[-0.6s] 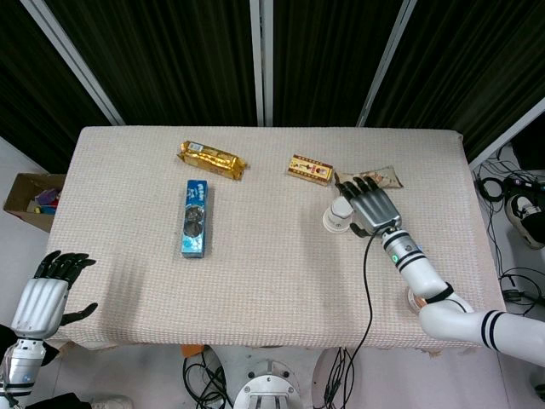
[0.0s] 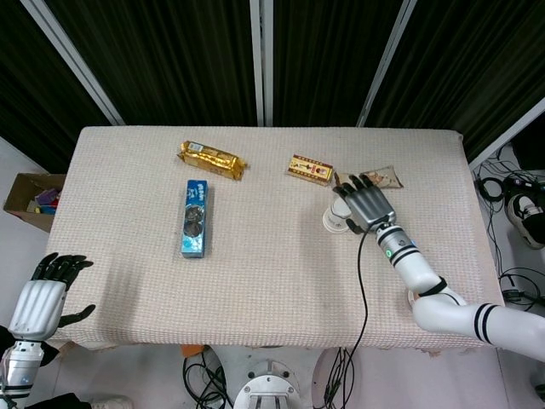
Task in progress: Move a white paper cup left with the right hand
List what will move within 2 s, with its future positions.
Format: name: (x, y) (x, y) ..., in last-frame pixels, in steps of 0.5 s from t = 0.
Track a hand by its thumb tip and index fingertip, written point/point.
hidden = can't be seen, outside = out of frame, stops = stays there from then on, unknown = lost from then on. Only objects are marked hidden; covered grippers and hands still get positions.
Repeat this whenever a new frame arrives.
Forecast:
white paper cup: (338, 215) (338, 215) (338, 210) (320, 206) (308, 214)
right robot hand: (347, 221)/(334, 189) (347, 216)/(335, 192) (347, 213)/(336, 187) (331, 211)/(317, 185) (318, 218)/(304, 194)

